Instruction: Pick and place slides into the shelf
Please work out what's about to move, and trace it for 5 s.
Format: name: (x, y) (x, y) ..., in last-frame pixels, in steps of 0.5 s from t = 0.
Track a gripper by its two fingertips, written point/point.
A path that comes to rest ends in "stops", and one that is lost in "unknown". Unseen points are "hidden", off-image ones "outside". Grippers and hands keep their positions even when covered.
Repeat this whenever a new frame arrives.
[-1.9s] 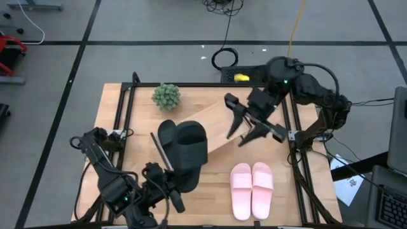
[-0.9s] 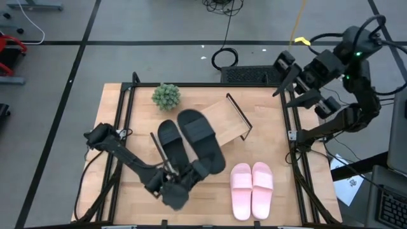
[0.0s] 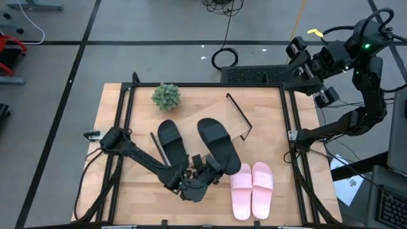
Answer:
black slide sandal: (219, 146) (218, 146) (222, 153) (215, 157) (211, 157) (206, 158) (207, 159) (205, 154) stops
robot's left gripper: (231, 155)/(231, 154) (230, 155)/(230, 153) (235, 162)/(234, 161) (226, 163)/(226, 162) (223, 164)/(222, 163) (217, 164)/(217, 163) (219, 167)/(219, 166) (218, 162)/(218, 161) (214, 159)/(215, 159) stops
robot's right gripper: (286, 88)/(279, 77) (286, 88)/(279, 77) (286, 88)/(280, 77) (286, 87)/(280, 76) (288, 88)/(282, 77) (294, 91)/(287, 81) (296, 92)/(289, 81) (294, 91)/(287, 81) (291, 94)/(283, 84) stops

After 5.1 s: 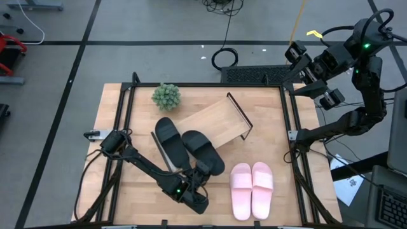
robot's right gripper: (291, 94)/(283, 84) (291, 94)/(283, 84) (291, 94)/(283, 84) (279, 105)/(271, 96) (260, 134)/(251, 130) (246, 151)/(237, 147) (224, 141)/(220, 134) (221, 146)/(218, 139) (216, 149)/(213, 142) (213, 148)/(210, 141) (209, 145)/(207, 138)

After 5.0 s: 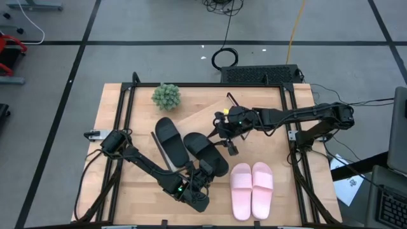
black slide sandal: (206, 155) (206, 153) (206, 150) (210, 140) (204, 126) (192, 125) (187, 125) (189, 124) (189, 128) stops
robot's left gripper: (219, 162)/(220, 157) (219, 162)/(220, 157) (220, 162)/(220, 158) (221, 162)/(222, 158) (222, 183)/(224, 181) (203, 211)/(205, 210) (193, 221)/(194, 220) stops
robot's right gripper: (209, 145)/(207, 138) (208, 142)/(206, 135) (206, 139)/(205, 135) (205, 131)/(205, 131) (203, 112)/(204, 112) (198, 112)/(198, 112) (192, 111)/(192, 111) (195, 111)/(195, 111) (193, 116)/(193, 116) stops

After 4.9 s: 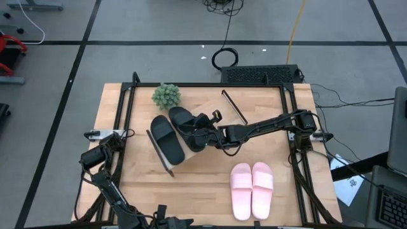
black slide sandal: (187, 129) (185, 130) (182, 134) (181, 136) (184, 132) (185, 133) (182, 137) stops
black slide sandal: (168, 140) (166, 141) (163, 144) (162, 146) (162, 146) (162, 146) stops
wooden shelf with black metal legs: (197, 130) (195, 130) (193, 134) (192, 135) (192, 135) (191, 135) stops
robot's right gripper: (192, 117)/(192, 117) (190, 121)/(190, 121) (186, 128)/(187, 126) (184, 128)/(186, 125) (184, 124)/(188, 120) (185, 127)/(188, 123) (183, 131)/(186, 127) (182, 133)/(184, 130) (180, 135)/(184, 130) (179, 133)/(184, 128) (179, 131)/(183, 125)

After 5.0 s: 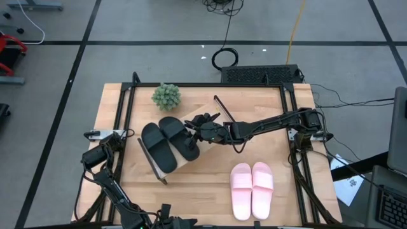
robot's left gripper: (196, 220)/(198, 220) (196, 220)/(198, 220) (196, 220)/(198, 220) (196, 220)/(199, 220) (197, 223)/(199, 224) (219, 211)/(221, 214) (242, 210)/(247, 212) (243, 203)/(246, 210) (199, 213)/(200, 227) (160, 214)/(164, 228) (154, 222)/outside
robot's right gripper: (179, 131)/(183, 125) (178, 135)/(183, 129) (178, 135)/(183, 129) (180, 134)/(184, 128) (187, 127)/(191, 120) (259, 116)/(254, 104) (285, 129)/(278, 117) (287, 158)/(276, 149) (279, 192)/(268, 182) (253, 200)/(249, 190) (246, 206)/(243, 196)

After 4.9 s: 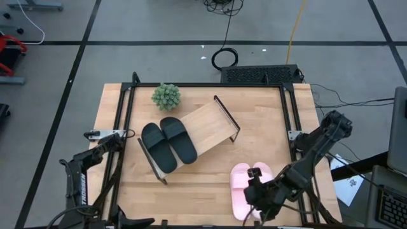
pink slide sandal: (241, 191) (241, 191) (241, 191) (241, 191) (241, 188) (240, 188) (238, 182) (235, 175) (231, 167) (217, 146) (207, 129)
robot's left gripper: (155, 221)/outside (153, 223)/outside (153, 223)/outside (153, 223)/outside (153, 223)/outside (153, 223)/outside (153, 222)/outside (153, 222)/outside (155, 221)/outside (163, 212)/(167, 227) (167, 206)/(172, 220)
robot's right gripper: (248, 205)/(245, 195) (246, 202)/(244, 193) (248, 198)/(247, 189) (248, 191)/(248, 183) (245, 183)/(246, 176) (243, 182)/(243, 179) (243, 180)/(243, 179) (244, 188)/(244, 188) (228, 155)/(228, 155) (211, 130)/(211, 130) (203, 118)/(203, 118)

